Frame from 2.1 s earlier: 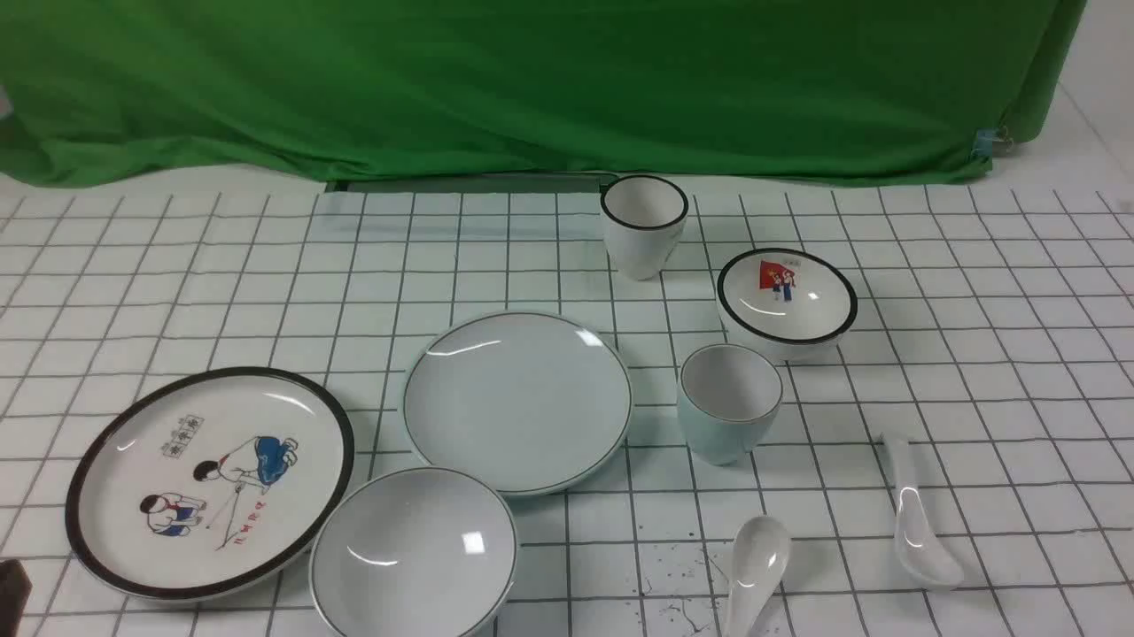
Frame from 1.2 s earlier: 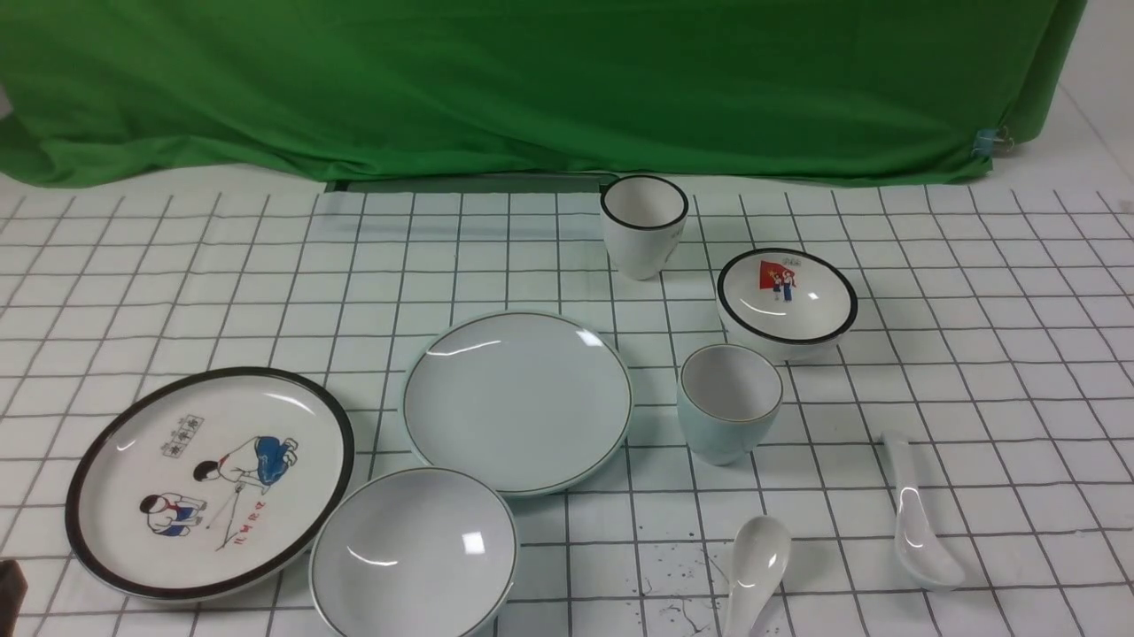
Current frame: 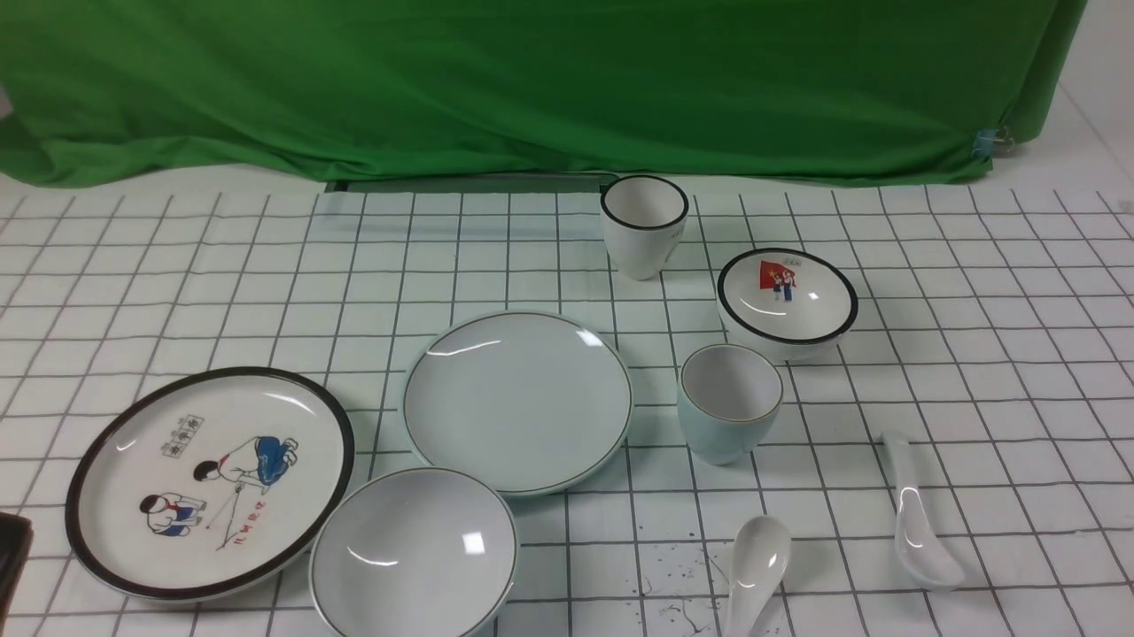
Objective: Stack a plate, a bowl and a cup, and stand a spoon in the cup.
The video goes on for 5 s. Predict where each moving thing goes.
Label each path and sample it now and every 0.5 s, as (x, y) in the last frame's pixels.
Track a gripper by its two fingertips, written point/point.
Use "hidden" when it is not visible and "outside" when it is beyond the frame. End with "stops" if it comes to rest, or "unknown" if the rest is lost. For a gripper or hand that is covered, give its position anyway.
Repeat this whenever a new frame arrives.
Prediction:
pale blue bowl: (415, 556) (415, 556) (415, 556) (415, 556) (429, 559) (463, 441) (498, 365) (511, 366) stops
pale blue cup: (730, 403) (730, 403) (730, 403) (730, 403) (730, 403) (730, 403) (730, 403) (730, 403) (730, 403) (730, 403) (718, 381)
robot's left gripper: outside outside (245, 518)/(247, 519) (330, 512)/(390, 534) (365, 516)/(387, 523) (375, 422)/(380, 423) (442, 303)/(446, 303) (444, 315)/(447, 315) (416, 285)/(463, 294) (269, 168)/(272, 168) (186, 362)/(186, 362)
robot's right gripper: outside outside (987, 483)/(988, 481) (934, 485)/(936, 483) (930, 479)/(933, 476) (928, 452)/(931, 449) (923, 399)/(926, 395) (896, 387)/(900, 383) (833, 390)/(874, 355) (735, 361)/(778, 332) (746, 400)/(758, 391)

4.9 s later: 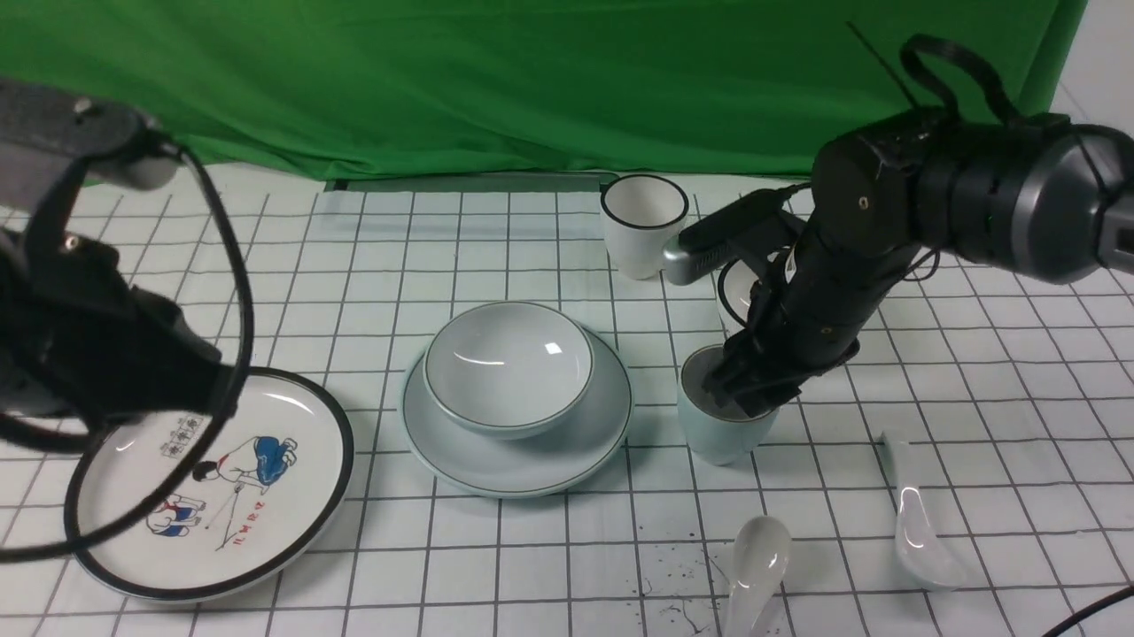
pale blue cup: (730, 403) (672, 294) (542, 341) (517, 350) stops
pale blue ceramic spoon: (918, 515) (918, 515) (918, 515) (918, 515) (918, 515) (918, 515) (918, 515) (907, 419) (574, 184) (530, 242) (492, 292)
robot's left gripper: (194, 342)/(194, 342) (167, 373)/(168, 373) (119, 373)/(119, 374) (107, 378)/(108, 378) (112, 393)/(113, 394) (129, 389)/(130, 389) (126, 386)/(126, 386) (122, 384)/(123, 384) (122, 371)/(123, 371) (121, 370)/(122, 370) (101, 378)/(102, 378)
robot's right gripper: (737, 409)/(771, 386) (665, 272)/(674, 265) (533, 316)/(541, 310) (527, 343)/(560, 321) (657, 288)/(712, 244) (892, 450)/(960, 433) (860, 464)/(910, 458) (831, 327)/(856, 321) (527, 96)/(553, 85) (469, 206)/(492, 194) (460, 218)/(497, 199)

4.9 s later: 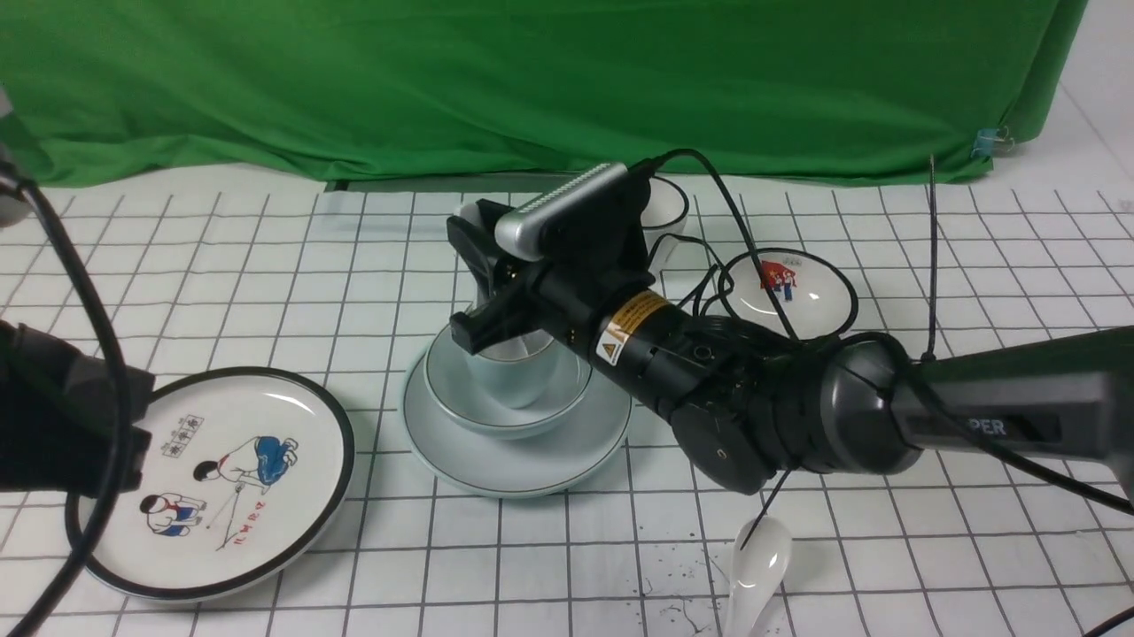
robot's left gripper: (116, 369)/(116, 369) outside outside outside outside outside outside outside outside outside outside
robot's right gripper: (463, 224)/(492, 209) (558, 143)/(561, 141) (841, 205)/(843, 203) (1077, 257)/(1086, 250) (1091, 362)/(1093, 360) outside outside outside outside stops

